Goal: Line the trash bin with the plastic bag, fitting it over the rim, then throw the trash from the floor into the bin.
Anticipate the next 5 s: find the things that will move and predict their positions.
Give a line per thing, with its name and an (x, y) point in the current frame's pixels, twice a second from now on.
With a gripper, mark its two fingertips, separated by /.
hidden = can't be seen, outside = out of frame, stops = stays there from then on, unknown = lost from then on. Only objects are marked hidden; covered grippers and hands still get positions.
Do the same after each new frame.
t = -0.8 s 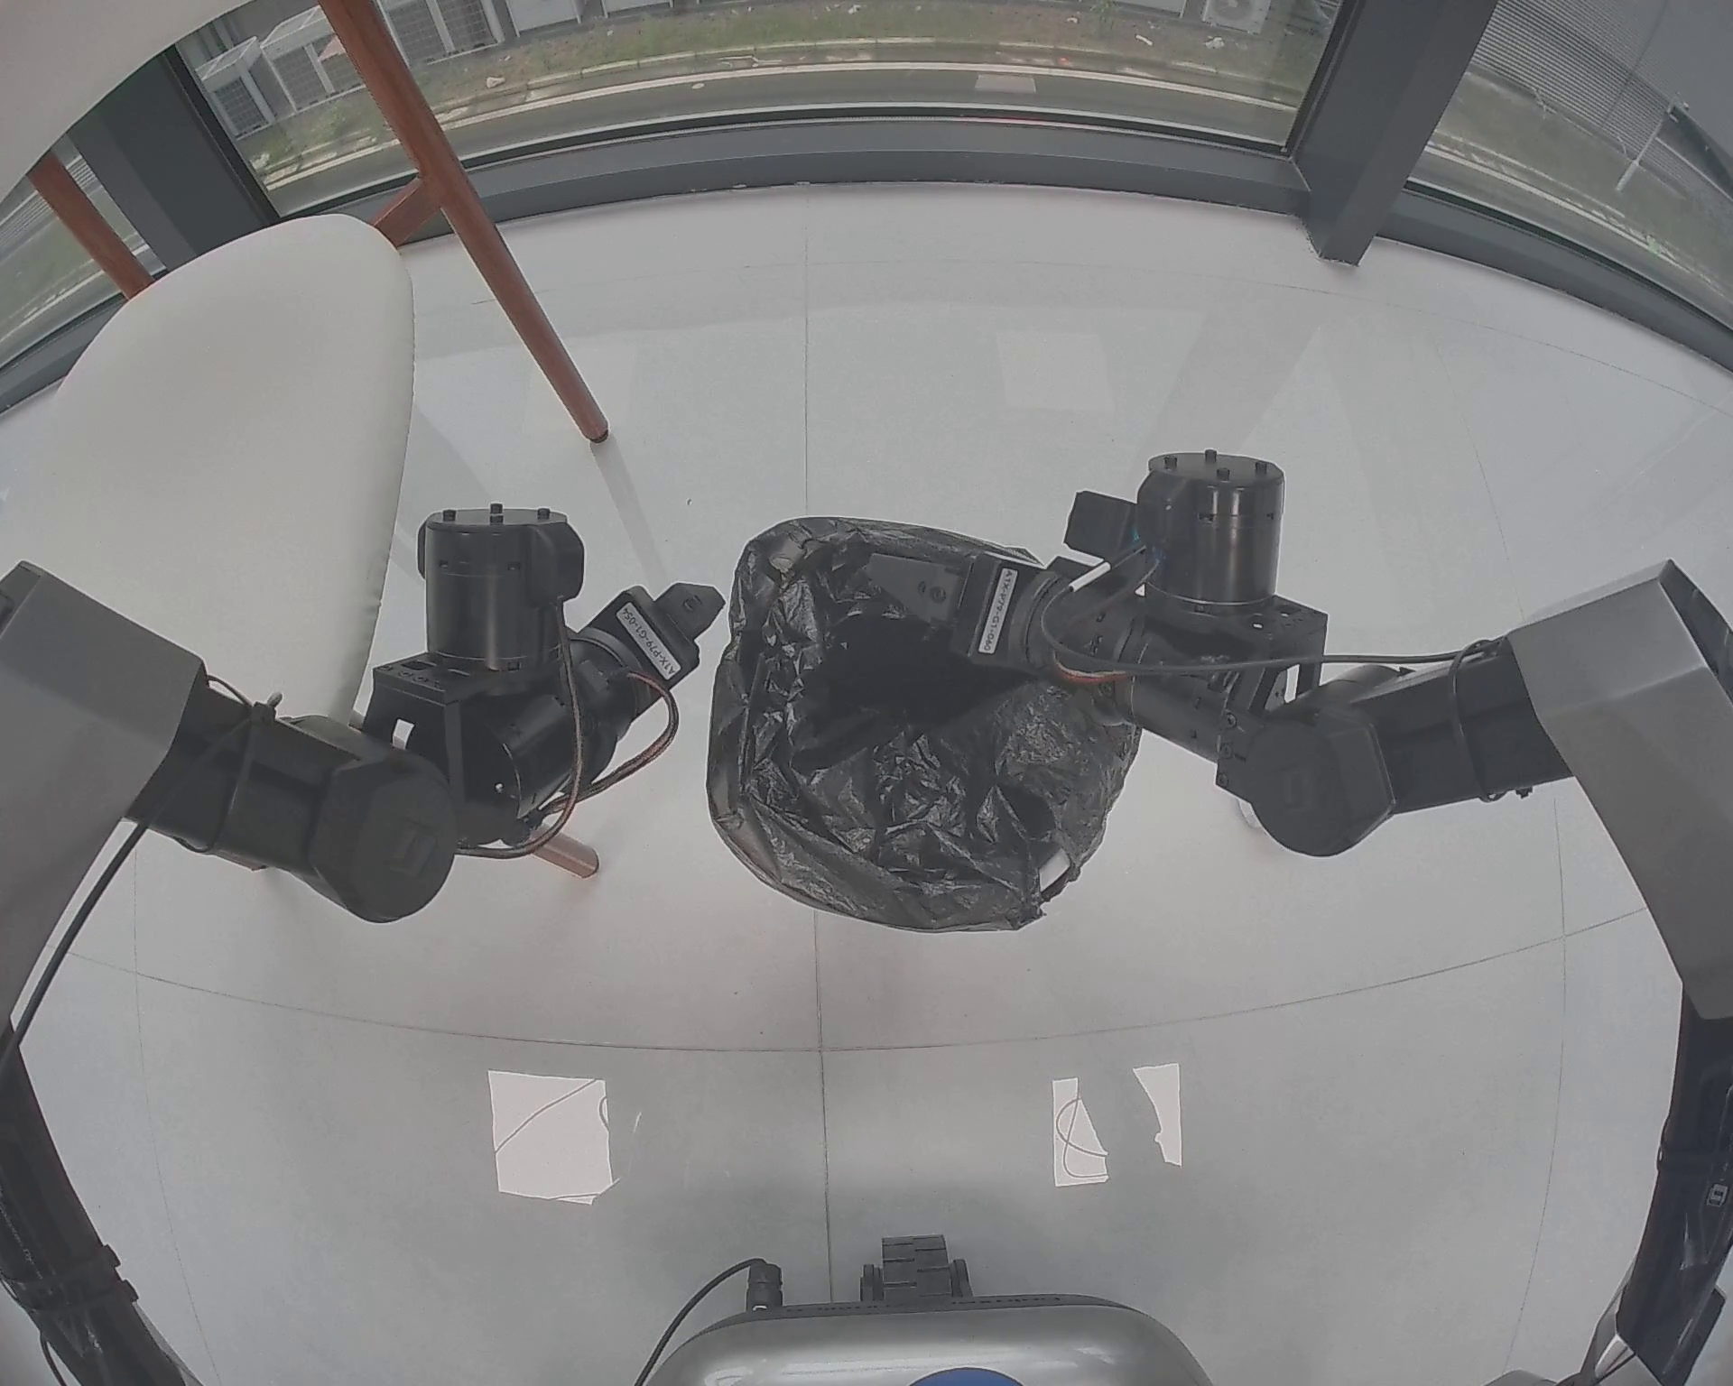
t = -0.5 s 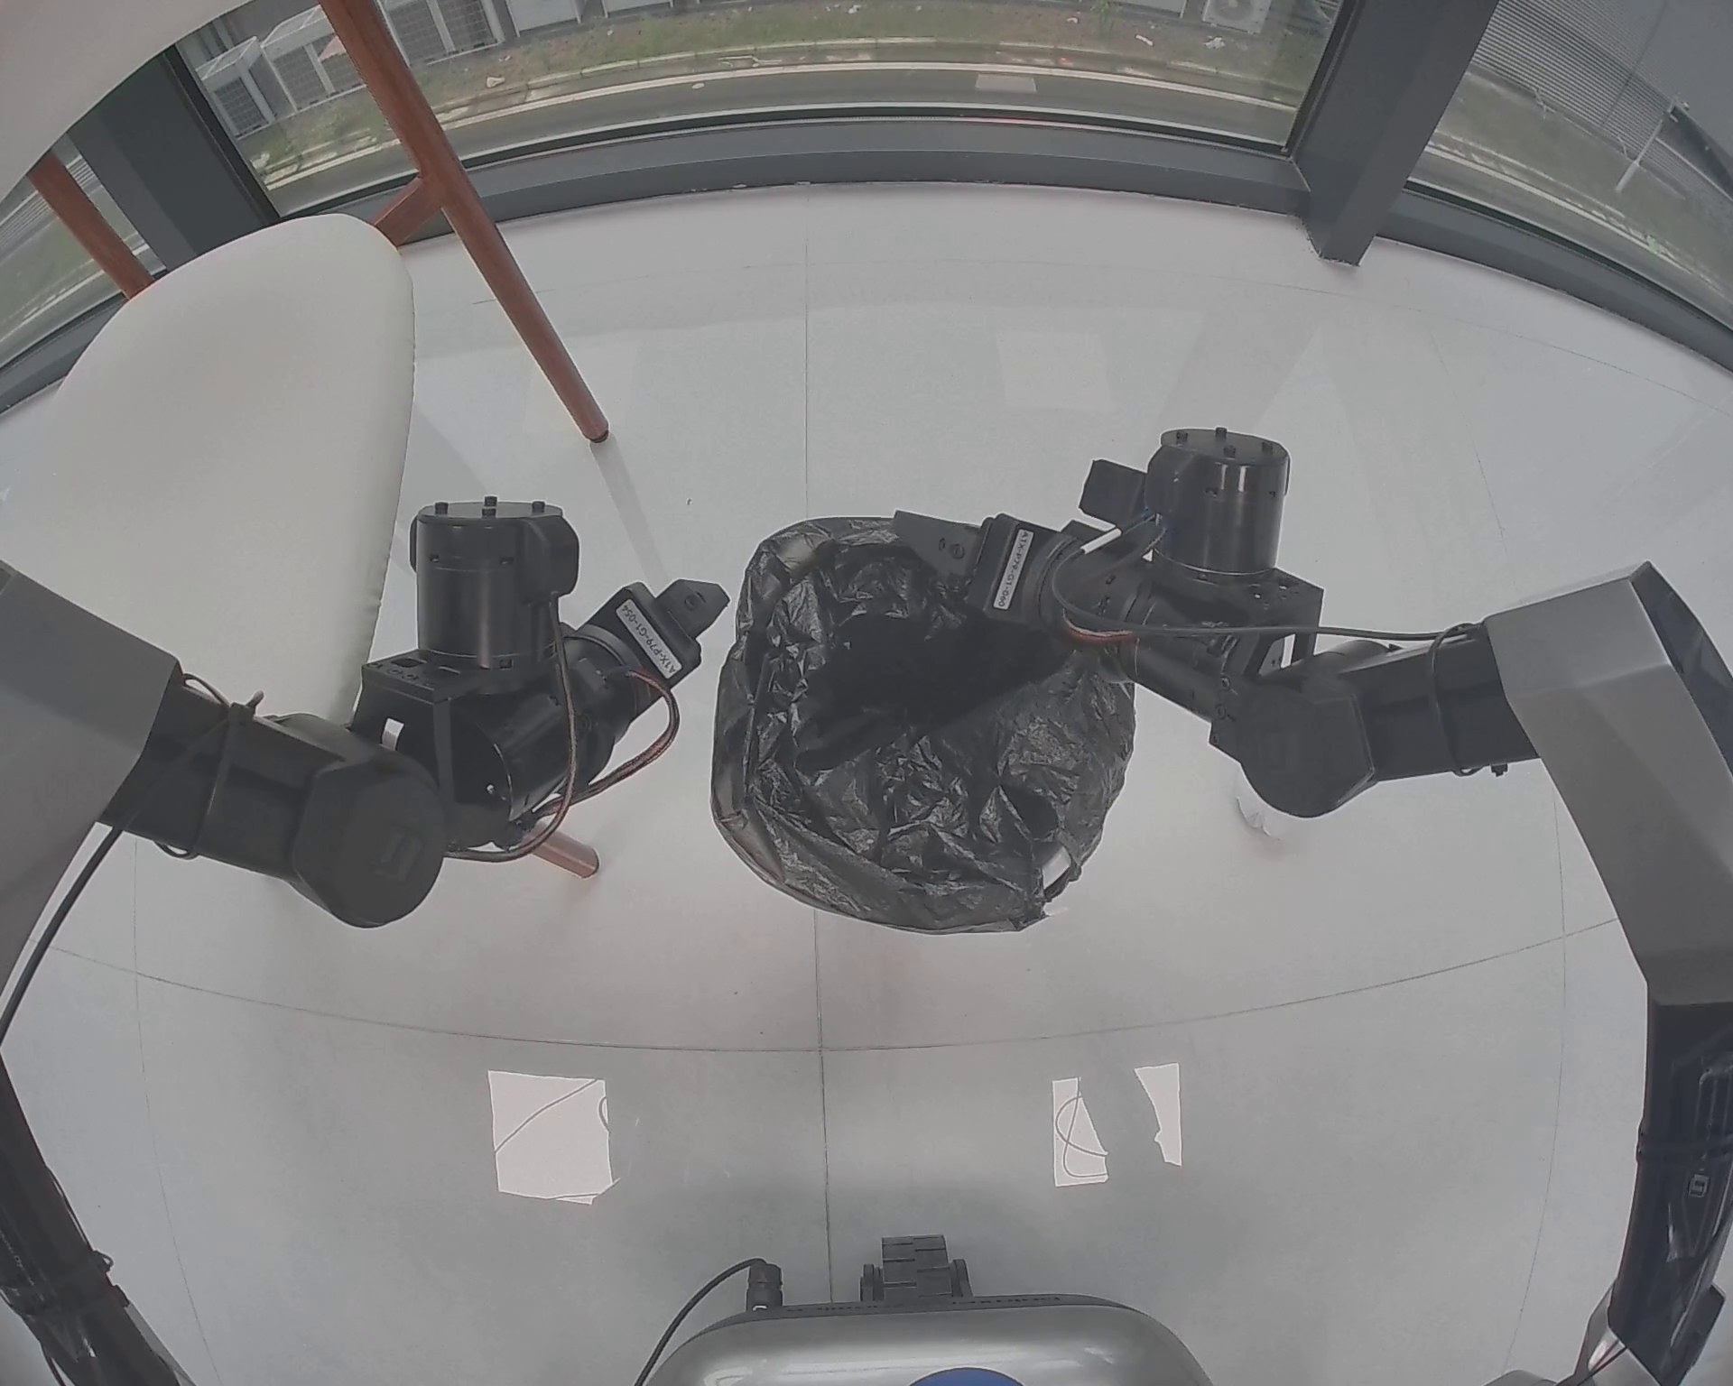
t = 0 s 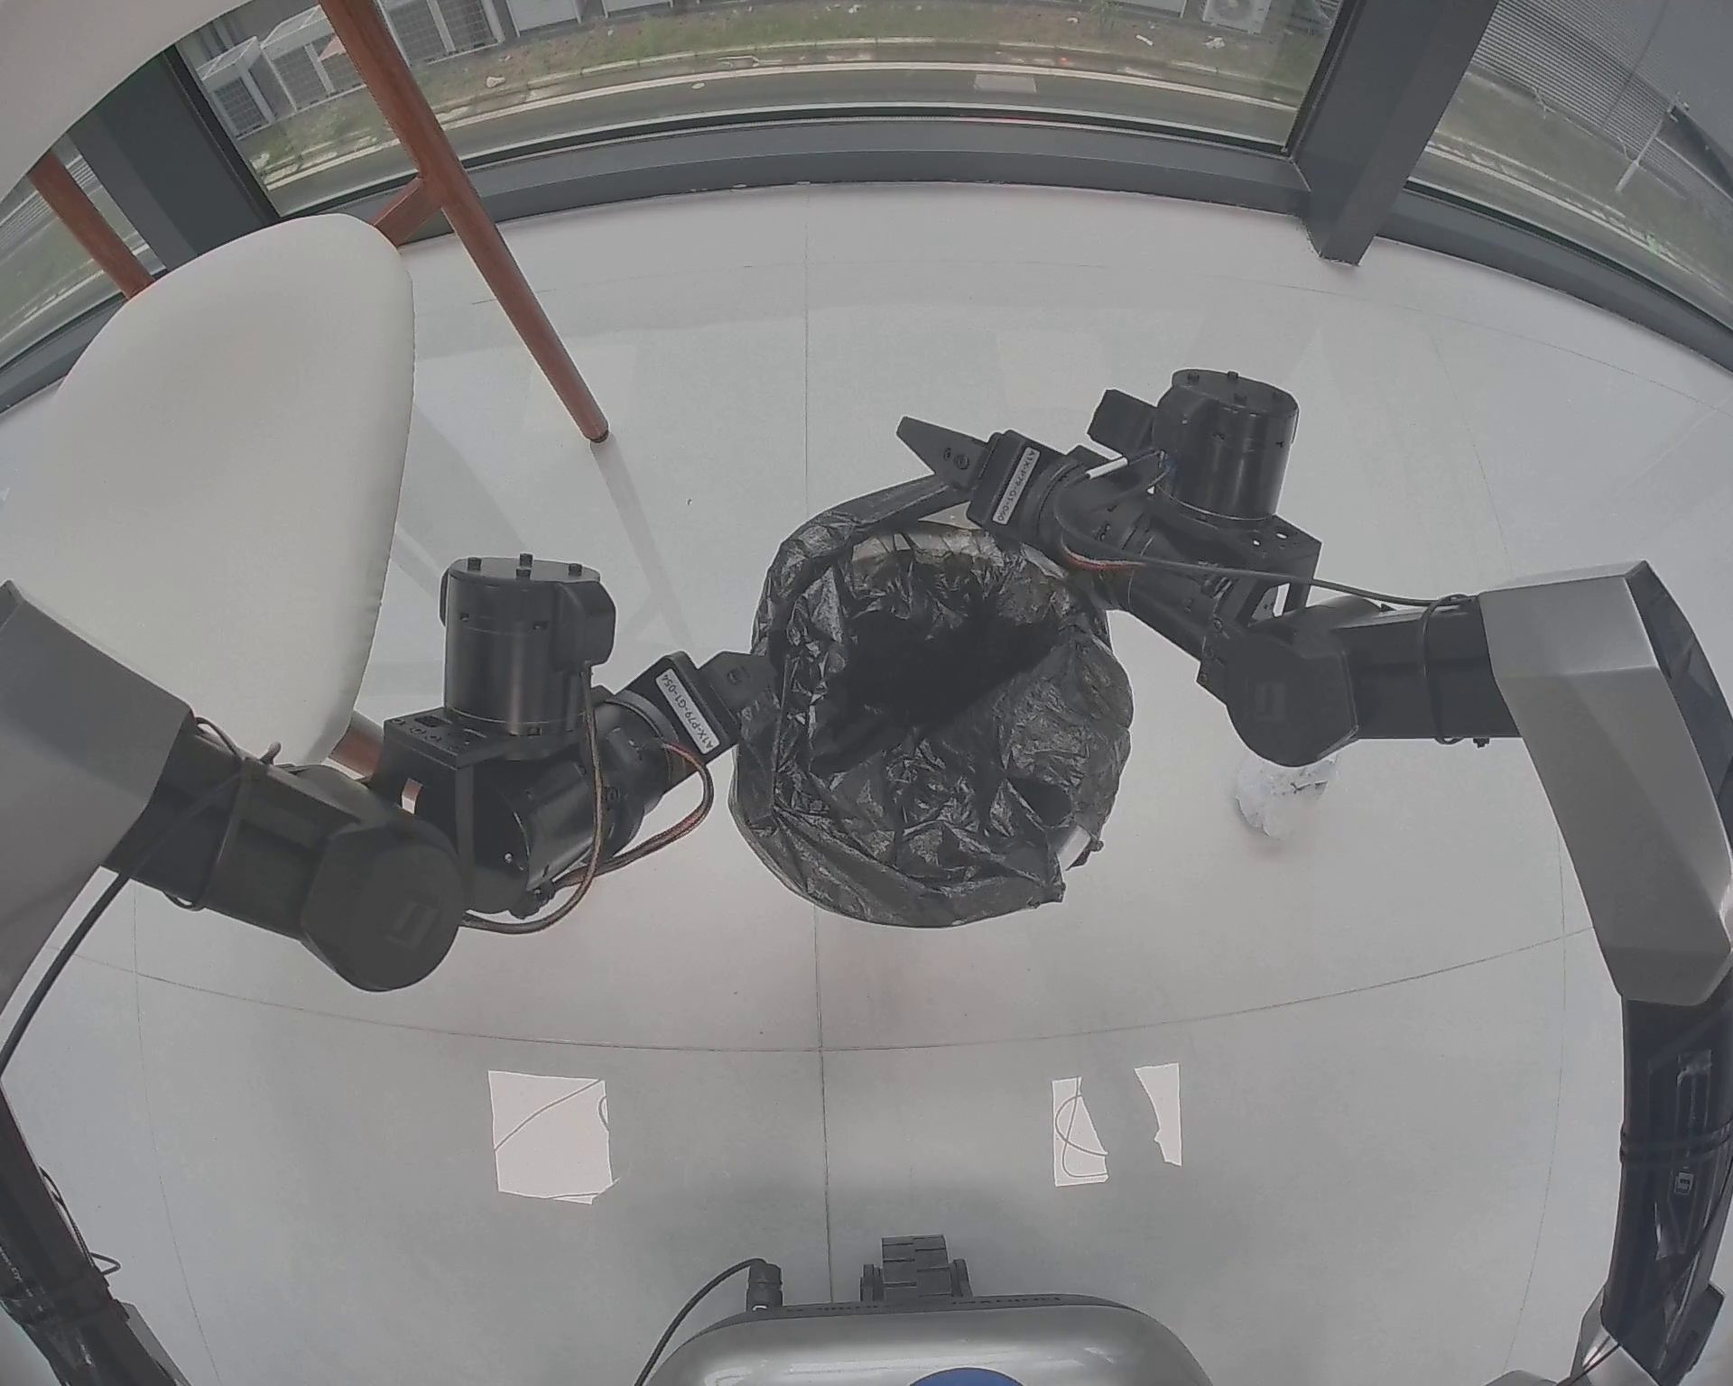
black plastic bag: (929, 709) (942, 701) (933, 719) (929, 725) (926, 736) (926, 739) (926, 744) (928, 785) (931, 862) stops
crumpled white paper: (1286, 780) (1286, 780) (1286, 780) (1286, 780) (1286, 780) (1286, 780) (1286, 783) (1288, 815) (1292, 875) stops
robot's left gripper: (636, 759)/(756, 670) (634, 754)/(754, 667) (695, 741)/(823, 654) (667, 747)/(795, 674) (589, 777)/(709, 708) (581, 739)/(700, 663) (542, 647)/(663, 552) (525, 649)/(646, 553) (515, 636)/(637, 537) stops
robot's right gripper: (906, 425)/(1015, 469) (955, 375)/(1065, 440) (922, 348)/(1039, 416) (921, 343)/(1037, 412) (926, 340)/(1042, 410) (1064, 467)/(1176, 519) (1229, 635)/(1328, 661) (1284, 751)/(1379, 759) (1307, 833)/(1399, 842) (1302, 853)/(1391, 863) (1278, 850)/(1353, 858)

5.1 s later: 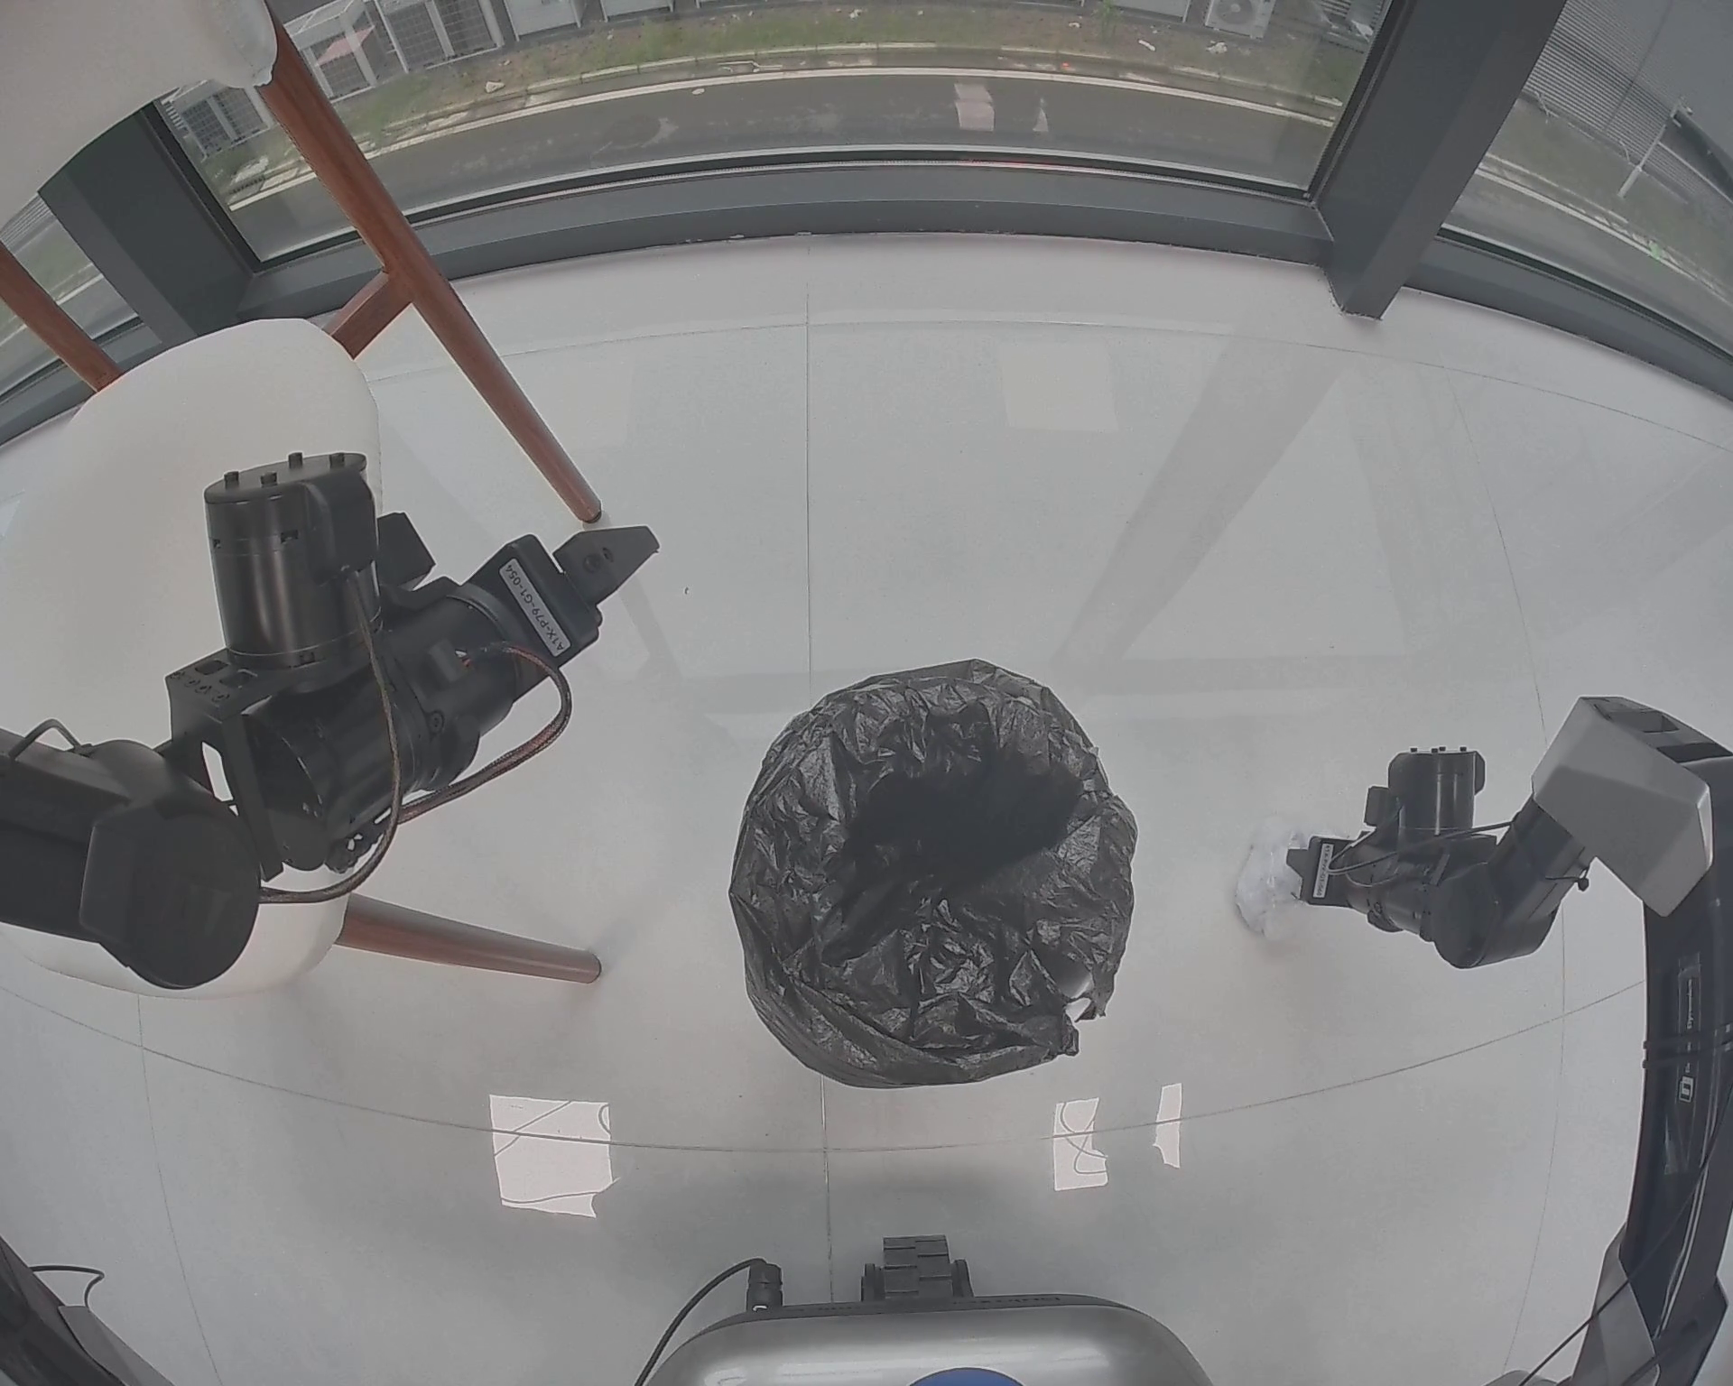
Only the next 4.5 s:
crumpled white paper: (1281, 880) (1292, 827) (1174, 782) (959, 847) (904, 896) stops
robot's left gripper: (515, 640)/(637, 542) (510, 648)/(632, 550) (490, 663)/(611, 561) (475, 646)/(592, 536) (435, 657)/(549, 542) (195, 790)/(284, 710) (68, 1113)/(161, 1112) (117, 1169)/(243, 1251) (25, 1157)/(113, 1151) (28, 1155)/(129, 1169)
robot's right gripper: (1292, 856)/(1339, 861) (1337, 807)/(1345, 809) (1232, 699)/(1242, 703) (955, 822)/(993, 825) (1208, 574)/(1335, 627) (1622, 678)/(1699, 726) (1665, 1062)/outside (1612, 1164)/(1709, 1098) (1625, 1154)/(1720, 1099) (1632, 1160)/(1725, 1096)

